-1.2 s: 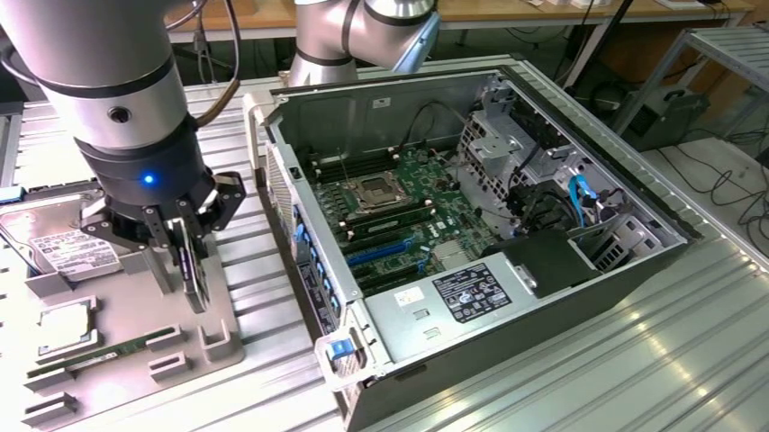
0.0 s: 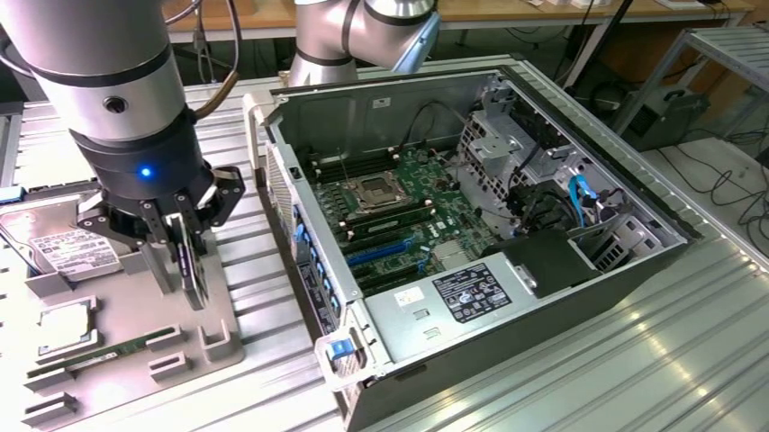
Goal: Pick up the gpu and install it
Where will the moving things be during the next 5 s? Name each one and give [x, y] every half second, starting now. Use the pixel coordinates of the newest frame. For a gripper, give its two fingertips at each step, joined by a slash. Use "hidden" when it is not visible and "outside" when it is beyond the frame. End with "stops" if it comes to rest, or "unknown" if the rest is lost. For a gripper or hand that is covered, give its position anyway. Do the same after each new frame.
graphics card: [187, 256] [187, 255] [186, 253] [186, 252] [185, 251] [185, 248] [182, 241] [177, 229] [173, 218] [170, 209] [169, 205]
gripper: [200, 250]/[181, 255] [199, 249]/[181, 254] [199, 248]/[181, 253] [198, 246]/[180, 251] [198, 245]/[180, 250] [197, 243]/[179, 248] [195, 238]/[176, 243] [193, 231]/[174, 236] [186, 211]/[166, 216] [184, 204]/[163, 209] [183, 201]/[162, 206]

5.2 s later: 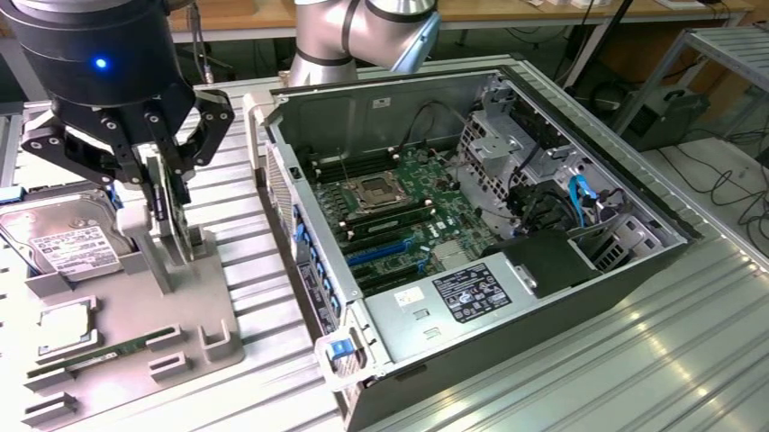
graphics card: [168, 204] [167, 201] [166, 199] [165, 196] [163, 192] [162, 188] [160, 184] [158, 181] [157, 176] [155, 172] [154, 168]
gripper: [183, 200]/[161, 205] [182, 198]/[160, 203] [181, 195]/[159, 199] [180, 192]/[157, 196] [178, 188]/[156, 193] [177, 184]/[155, 189] [177, 182]/[154, 186] [176, 178]/[152, 183] [174, 173]/[150, 177] [172, 167]/[148, 171] [171, 163]/[147, 168]

